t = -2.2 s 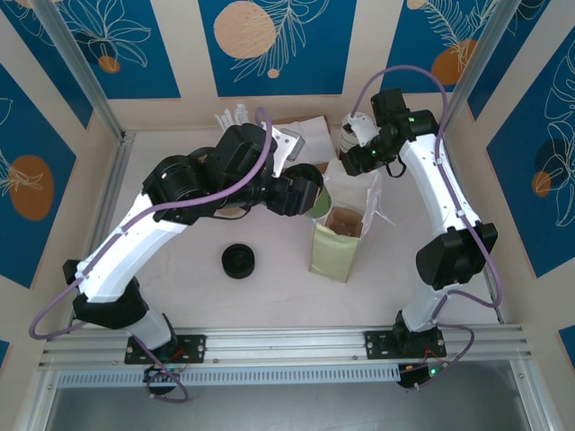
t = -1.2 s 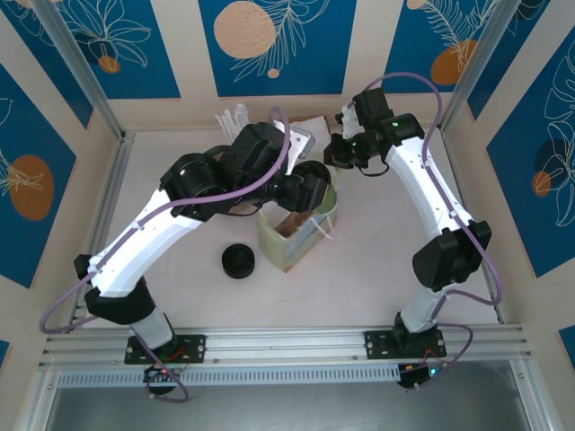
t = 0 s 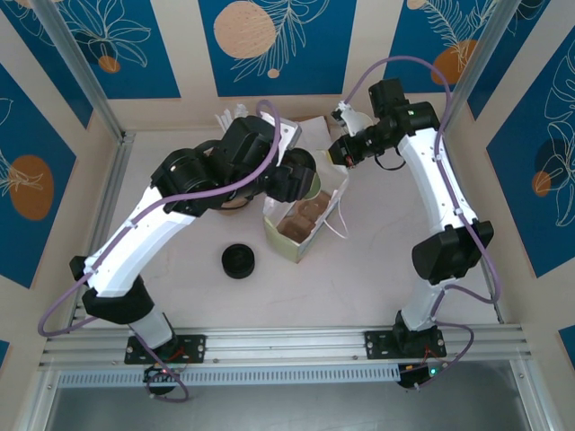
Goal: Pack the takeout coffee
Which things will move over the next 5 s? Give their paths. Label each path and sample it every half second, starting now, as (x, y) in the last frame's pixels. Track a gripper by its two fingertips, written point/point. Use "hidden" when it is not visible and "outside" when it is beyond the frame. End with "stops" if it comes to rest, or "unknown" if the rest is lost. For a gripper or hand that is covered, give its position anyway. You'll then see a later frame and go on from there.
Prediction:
green coffee cup with black lid: (302, 173) (309, 194) (306, 200) (302, 205) hidden hidden hidden hidden hidden hidden hidden
paper bag with white handles: (305, 207) (298, 212) (293, 216) (289, 221) stops
brown pulp cup carrier: (304, 218) (298, 224) (294, 228) (290, 232) (287, 235) stops
robot's left gripper: (276, 163)/(305, 175) (288, 181)/(313, 195) (287, 188)/(311, 202) (285, 191)/(309, 203) (281, 205)/(303, 218) stops
robot's right gripper: (328, 159)/(329, 158) (319, 161)/(320, 161) (311, 162)/(312, 162) (302, 166)/(303, 166) (300, 168)/(300, 168) (299, 171)/(299, 171) stops

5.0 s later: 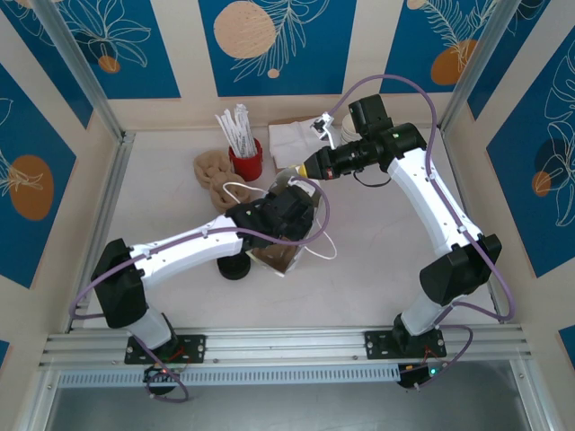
green coffee cup with black lid: hidden hidden hidden hidden hidden (288, 207) (290, 207) (291, 205) (293, 203) (295, 199) (299, 197)
paper bag with white handles: (285, 220) (286, 219) (283, 219) (284, 219) (284, 218) (285, 218) (286, 218) (287, 216) (287, 215) (290, 212) (292, 210)
robot's left gripper: (280, 204)/(302, 217) (279, 200)/(301, 213) (276, 201)/(299, 213) (278, 199)/(301, 209) (277, 199)/(301, 207) (278, 195)/(301, 199) (280, 194)/(302, 198) (281, 193)/(303, 197) (279, 192)/(305, 195) stops
robot's right gripper: (301, 173)/(301, 173) (300, 173)/(303, 172) (310, 161)/(318, 162) (320, 158)/(329, 160) (322, 166)/(333, 170) (334, 173)/(346, 179) (336, 177)/(347, 183) (331, 179)/(342, 185) (321, 174)/(333, 180) (312, 166)/(325, 172) (321, 172)/(326, 174)

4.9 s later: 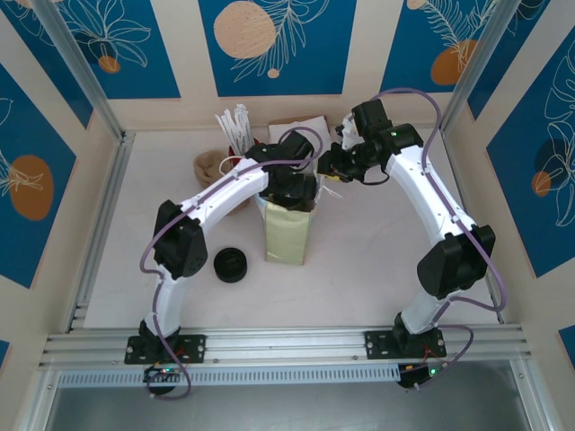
green coffee cup with black lid: (297, 198) (304, 197) (311, 196) (313, 196) (309, 195) (309, 195) (313, 199) (318, 202) (323, 204) stops
paper bag with white handles: (291, 210) (298, 208) (304, 205) (307, 204) (305, 204) (306, 204) (309, 205) (314, 207) (319, 209) stops
robot's left gripper: (275, 192)/(306, 194) (278, 181)/(311, 181) (286, 177)/(318, 175) (291, 149)/(323, 146) (256, 136)/(290, 131) (272, 149)/(295, 150) (302, 172)/(320, 176) (306, 177)/(322, 179) (315, 182)/(329, 185) (320, 187)/(335, 192) (325, 186)/(338, 190)
robot's right gripper: (319, 172)/(325, 174) (327, 175)/(328, 175) (329, 173)/(330, 173) (334, 172)/(335, 173) (332, 179)/(332, 179) (330, 179)/(331, 179) (331, 176)/(331, 176) (340, 174)/(341, 175) (349, 180)/(350, 180) (350, 180)/(353, 182) (350, 181)/(354, 184)

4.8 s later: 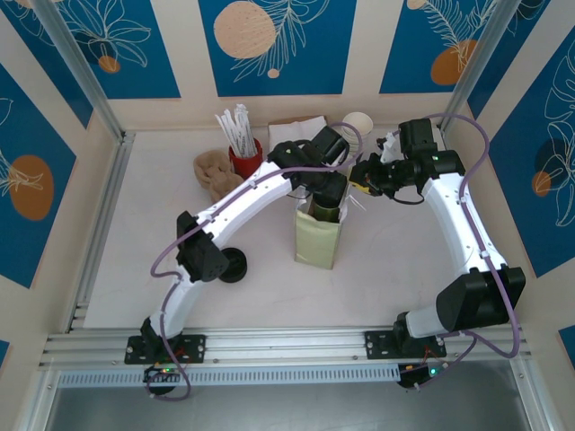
robot's left gripper: (324, 185)/(338, 190) (323, 182)/(339, 188) (326, 177)/(345, 181) (328, 184)/(342, 187) (329, 189)/(341, 192) (329, 193)/(340, 196) stops
robot's right gripper: (349, 180)/(354, 183) (351, 183)/(353, 184) (352, 184)/(354, 186) (354, 187)/(355, 188) (359, 188)/(360, 189) stops

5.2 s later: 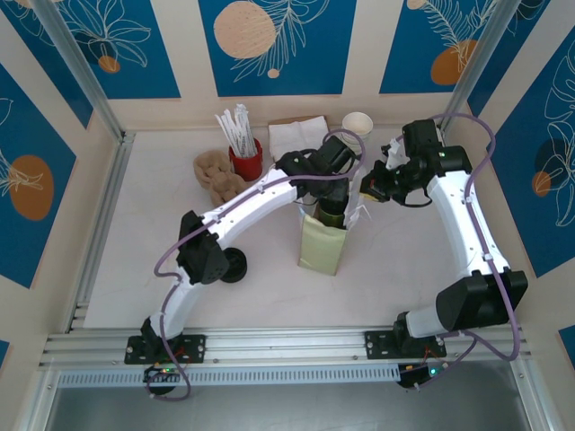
green coffee cup with black lid: (332, 211) (332, 209) (331, 203) (323, 194) (316, 192) (316, 203) (307, 207) stops
paper bag with white handles: (329, 216) (330, 214) (326, 206) (320, 202) (315, 200) (313, 206) (306, 209) stops
brown pulp cup carrier: (325, 233) (327, 233) (328, 226) (325, 217) (322, 215) (317, 225) (308, 229) stops
robot's left gripper: (328, 187)/(339, 190) (330, 185)/(342, 187) (315, 138)/(327, 139) (271, 122)/(285, 120) (255, 134)/(270, 130) (233, 144)/(249, 138) (222, 137)/(240, 129) (211, 121)/(233, 113) (201, 124)/(224, 118) (211, 120)/(225, 117) (212, 122)/(220, 119)
robot's right gripper: (360, 192)/(361, 192) (360, 188)/(360, 188) (355, 180)/(356, 180) (346, 178)/(346, 178) (340, 177)/(341, 177) (335, 180)/(335, 180) (329, 182)/(329, 183) (326, 184)/(331, 190) (337, 175)/(349, 182) (351, 171)/(365, 176) (355, 172)/(368, 176)

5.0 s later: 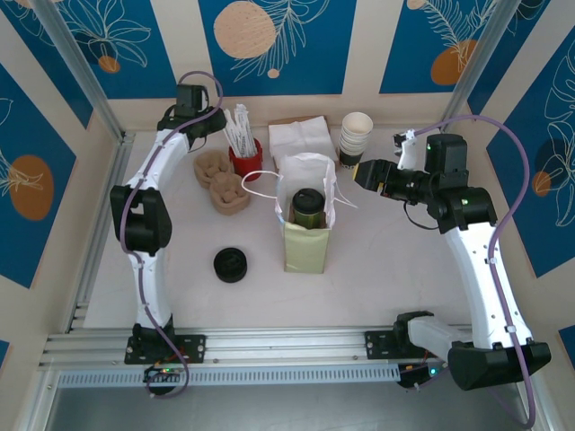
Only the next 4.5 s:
white wrapped straw: (231, 142) (231, 142) (233, 144) (234, 147) (234, 146) (231, 141) (220, 137) (240, 126) (274, 146) (297, 189)
robot's left gripper: (212, 122)/(220, 119) (213, 119)/(220, 117) (212, 118)/(219, 115) (216, 121)/(222, 118) (219, 129)/(222, 127) (218, 118)/(219, 117) (211, 94)/(211, 94) (220, 62)/(220, 62) (292, 93)/(292, 93) (318, 162)/(322, 163)

